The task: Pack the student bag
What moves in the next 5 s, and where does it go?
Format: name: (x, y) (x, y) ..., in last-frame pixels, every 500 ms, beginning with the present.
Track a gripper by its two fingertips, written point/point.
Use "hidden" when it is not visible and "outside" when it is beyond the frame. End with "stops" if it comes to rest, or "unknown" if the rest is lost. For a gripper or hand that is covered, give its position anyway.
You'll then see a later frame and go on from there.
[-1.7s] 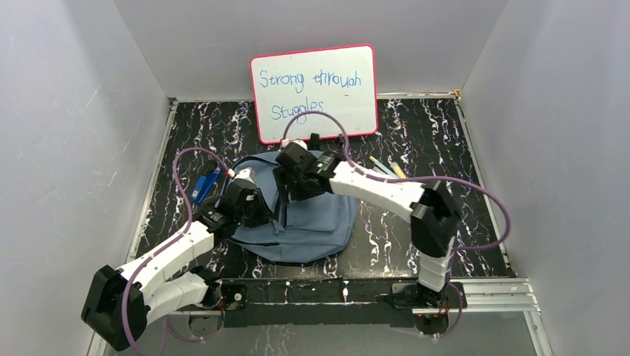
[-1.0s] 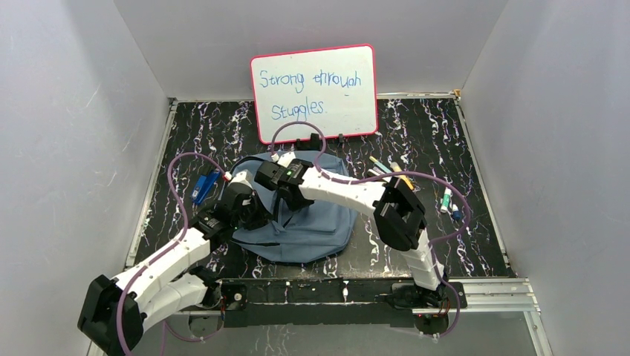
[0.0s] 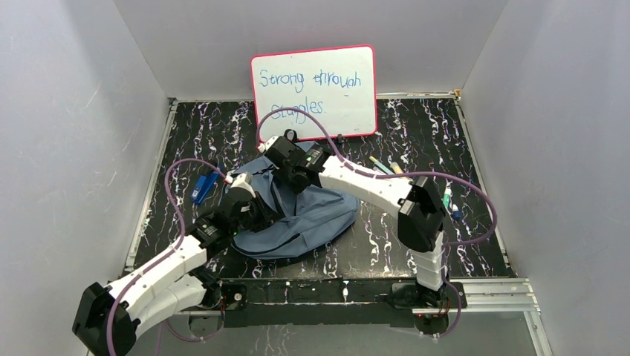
green and white glue stick: (446, 199) hidden hidden hidden (446, 199) (445, 199) (440, 198) (431, 195) (423, 192) (415, 189) (415, 189)
robot's left gripper: (279, 217)/(281, 217) (275, 225)/(277, 224) (268, 219)/(276, 215) (264, 218)/(274, 215) (266, 221)/(276, 218) (270, 219)/(280, 216) (270, 219)/(280, 216) (270, 219)/(280, 216) (270, 219)/(280, 216) (271, 217)/(281, 214) (272, 210)/(282, 206)
robot's right gripper: (299, 184)/(299, 184) (301, 177)/(308, 172) (369, 174)/(388, 172) (409, 180)/(429, 186) (440, 185)/(459, 198) (454, 198)/(470, 210) (455, 208)/(467, 217) (455, 208)/(463, 213) (455, 208)/(462, 213) (451, 198)/(455, 201) (440, 180)/(451, 189)

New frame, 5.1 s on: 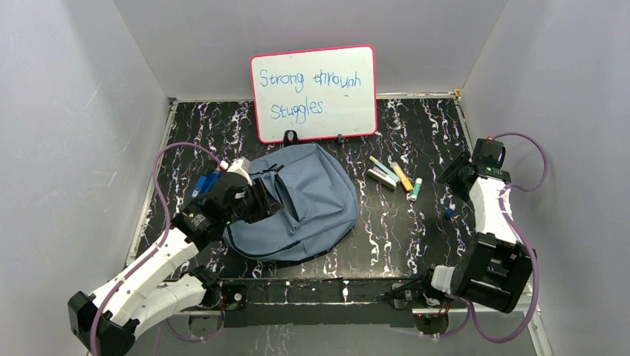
small white item with blue cap: (448, 210) (448, 210) (448, 210) (447, 209) hidden (377, 146) (322, 166) (293, 182) hidden hidden hidden
robot's left gripper: (272, 210)/(282, 206) (272, 210)/(282, 206) (272, 210)/(282, 206) (272, 210)/(282, 206) (272, 210)/(283, 207) (278, 190)/(289, 185) (287, 180)/(295, 172) (286, 176)/(292, 169) (285, 180)/(291, 173) stops
robot's right gripper: (441, 181)/(453, 192) (444, 197)/(460, 210) (440, 210)/(454, 221) (444, 208)/(453, 216) (445, 206)/(450, 209) (417, 146)/(421, 149) (321, 165)/(324, 163) (288, 189)/(291, 185) stops

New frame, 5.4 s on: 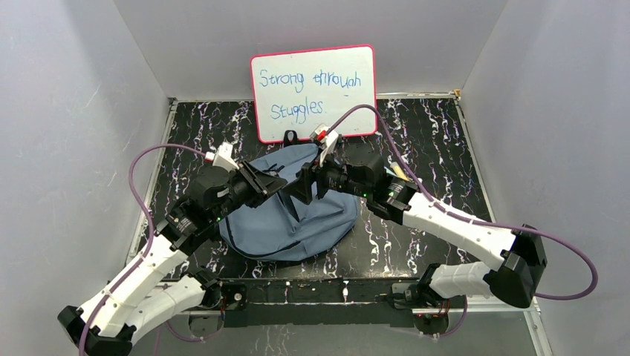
small white item with blue cap: hidden (258, 205) (263, 206) (268, 208) (272, 208) hidden hidden hidden hidden hidden hidden
robot's left gripper: (283, 183)/(286, 180) (254, 200)/(258, 196) (248, 209)/(252, 206) (253, 210)/(257, 206) (271, 197)/(275, 194) (278, 195)/(282, 191) (293, 195)/(297, 191) (277, 197)/(289, 187) (257, 202)/(270, 193) (255, 208)/(269, 200) (255, 209)/(269, 200)
robot's right gripper: (284, 187)/(296, 174) (284, 188)/(305, 178) (291, 192)/(309, 182) (299, 188)/(299, 188) (295, 188)/(295, 188) (294, 190)/(294, 190) (295, 191)/(295, 191) (296, 189)/(296, 189) (308, 184)/(326, 176) (411, 178)/(434, 185) (412, 191)/(427, 196)

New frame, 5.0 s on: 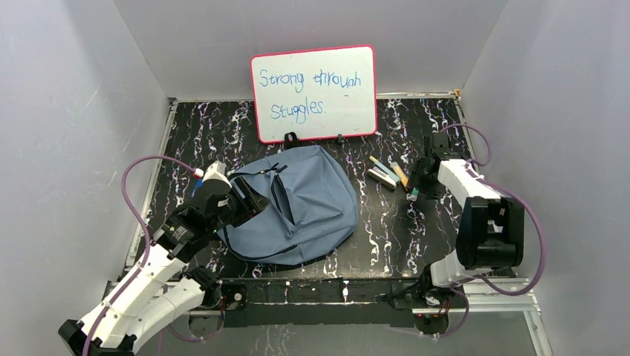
green and white glue stick: (415, 189) (415, 189) (373, 190) (330, 191) (294, 194) (283, 195) (275, 200) (267, 207) (263, 211) (269, 208) (278, 199)
robot's left gripper: (255, 209)/(269, 200) (255, 208)/(269, 200) (256, 209)/(270, 201) (268, 198)/(282, 189) (273, 196)/(285, 187) (276, 196)/(284, 190) (278, 196)/(282, 193) (260, 207)/(264, 203) (258, 209)/(262, 206) (265, 206)/(269, 202) (276, 200)/(279, 196)
robot's right gripper: (411, 191)/(426, 197) (412, 195)/(421, 198) (420, 180)/(425, 181) (336, 185)/(341, 185) (289, 204)/(293, 204) (280, 201)/(284, 200) (278, 203)/(284, 202) (281, 193)/(296, 189) (284, 194)/(295, 189) (292, 191)/(292, 191) (290, 191)/(290, 191)

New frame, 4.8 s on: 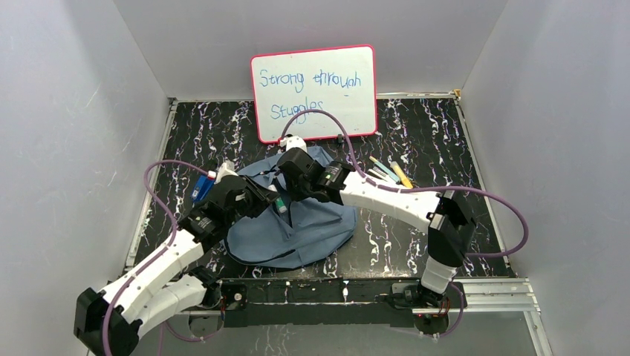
robot's left gripper: (274, 197)/(277, 194) (282, 201)/(286, 197) (281, 207)/(292, 198) (264, 208)/(275, 198) (253, 203)/(267, 194) (252, 202)/(266, 193) (254, 205)/(268, 197) (255, 209)/(269, 200) (255, 211)/(268, 203) (256, 215)/(269, 206) (256, 217)/(269, 208)
robot's right gripper: (292, 191)/(292, 191) (285, 192)/(285, 192) (287, 190)/(287, 190) (283, 189)/(288, 187) (283, 187)/(299, 179) (359, 165)/(382, 164) (400, 177)/(422, 182) (403, 173)/(424, 178) (397, 168)/(418, 173) (394, 170)/(414, 174) (389, 173)/(409, 176)

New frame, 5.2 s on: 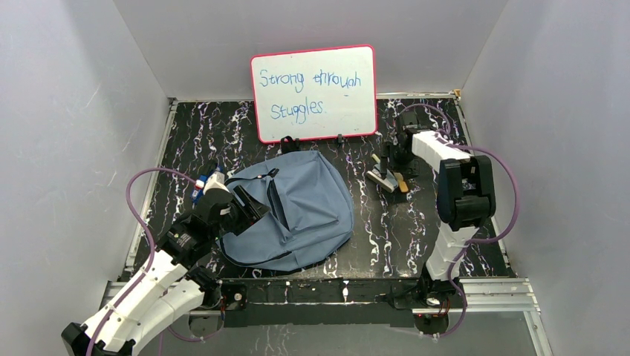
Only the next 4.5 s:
orange highlighter: (399, 178) (391, 181) (391, 181) (392, 181) (394, 181) (378, 166) (310, 199) (292, 196) (285, 194) (283, 198)
robot's left gripper: (256, 217)/(269, 208) (256, 218)/(269, 208) (256, 218)/(268, 209) (256, 218)/(268, 209) (256, 220)/(269, 210) (263, 202)/(277, 191) (273, 190)/(288, 178) (275, 189)/(289, 178) (281, 187)/(286, 182) (281, 190)/(284, 187)
robot's right gripper: (383, 178)/(403, 180) (374, 183)/(394, 183) (383, 175)/(402, 176) (388, 187)/(400, 188) (390, 190)/(396, 190) (376, 174)/(383, 175) (309, 208)/(315, 207) (289, 205)/(295, 204) (283, 203)/(289, 202) (278, 202)/(292, 198)

